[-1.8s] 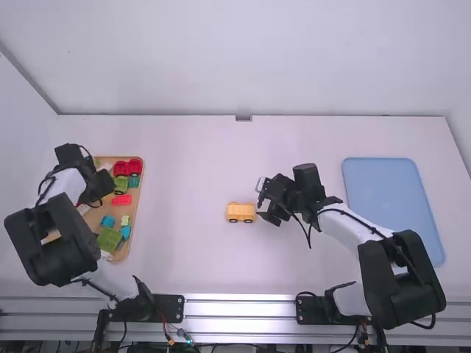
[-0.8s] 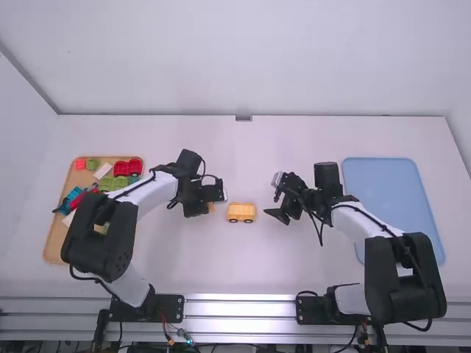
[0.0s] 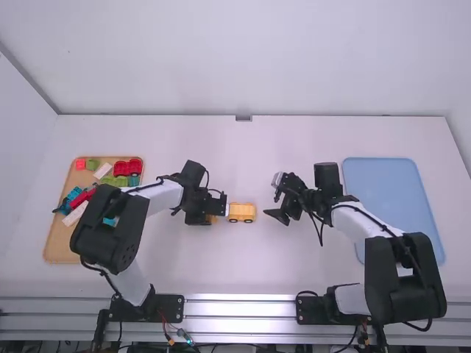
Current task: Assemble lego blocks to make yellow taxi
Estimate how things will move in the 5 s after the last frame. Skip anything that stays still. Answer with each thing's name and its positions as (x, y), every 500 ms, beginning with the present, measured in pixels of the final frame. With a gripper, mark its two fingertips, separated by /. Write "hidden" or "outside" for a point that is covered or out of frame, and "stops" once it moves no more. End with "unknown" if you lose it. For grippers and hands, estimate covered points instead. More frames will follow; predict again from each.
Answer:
yellow lego brick: (209, 218) (209, 217) (208, 217) (209, 217) (212, 214) (222, 208) (235, 203) (236, 206) (237, 207) stops
robot's left gripper: (211, 210)/(209, 223) (209, 198)/(209, 226) (204, 205)/(206, 233) (208, 209)/(208, 222) (211, 210)/(211, 218) (221, 205)/(220, 213) (237, 200)/(237, 208) (237, 203)/(237, 211) (238, 204)/(238, 212) (243, 207)/(243, 215) (242, 204)/(243, 211)
robot's right gripper: (264, 210)/(274, 183) (263, 214)/(271, 185) (259, 219)/(266, 189) (256, 222)/(262, 192) (256, 222)/(262, 193) (245, 228)/(248, 201) (241, 222)/(241, 201) stops

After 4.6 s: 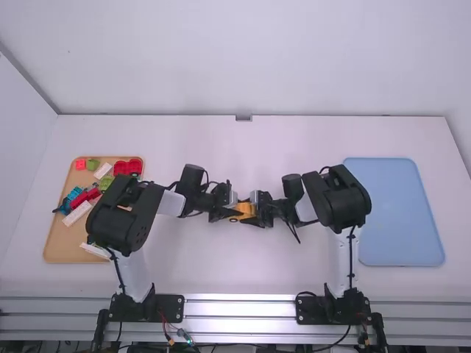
yellow lego car base with wheels: (241, 212) (241, 212) (241, 213) (241, 214) (241, 214) (241, 213) (241, 213) (240, 213) (240, 212) (259, 204) (307, 184)
yellow lego brick: (241, 208) (241, 208) (241, 208) (241, 209) (241, 210) (241, 209) (241, 209) (240, 209) (240, 208) (259, 200) (308, 181)
robot's left gripper: (243, 205)/(243, 213) (242, 204)/(243, 212) (242, 205)/(242, 213) (242, 208)/(242, 216) (241, 209)/(241, 218) (242, 207)/(242, 215) (242, 207)/(242, 215) (240, 206)/(241, 215) (237, 203)/(239, 216) (205, 174)/(217, 200) (150, 166)/(177, 169)
robot's right gripper: (241, 219)/(241, 204) (241, 219)/(241, 204) (241, 220)/(241, 204) (241, 220)/(241, 205) (240, 221)/(240, 206) (241, 221)/(241, 205) (241, 221)/(241, 205) (241, 221)/(241, 205) (240, 220)/(241, 204) (240, 219)/(241, 204) (257, 199)/(264, 187)

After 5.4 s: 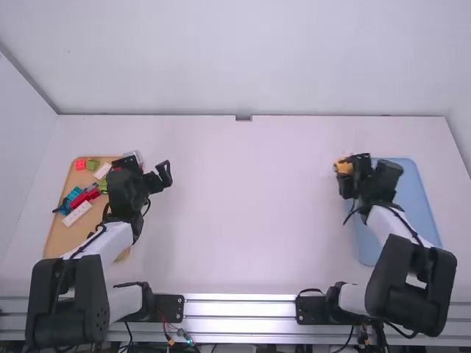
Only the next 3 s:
yellow lego car base with wheels: (345, 168) (372, 189) (377, 206) hidden hidden hidden (374, 210)
yellow lego brick: (347, 166) (374, 187) hidden hidden hidden hidden (377, 207)
robot's left gripper: (143, 169)/(168, 162) (142, 170)/(169, 165) (159, 163)/(188, 165) (175, 145)/(206, 152) (155, 156)/(182, 161) (144, 184)/(162, 185) (154, 210)/(160, 210)
robot's right gripper: (336, 173)/(353, 169) (377, 197)/(394, 202) (359, 205)/(389, 214) (343, 178)/(378, 180) (326, 167)/(357, 166) (334, 175)/(353, 175) (333, 201)/(339, 202)

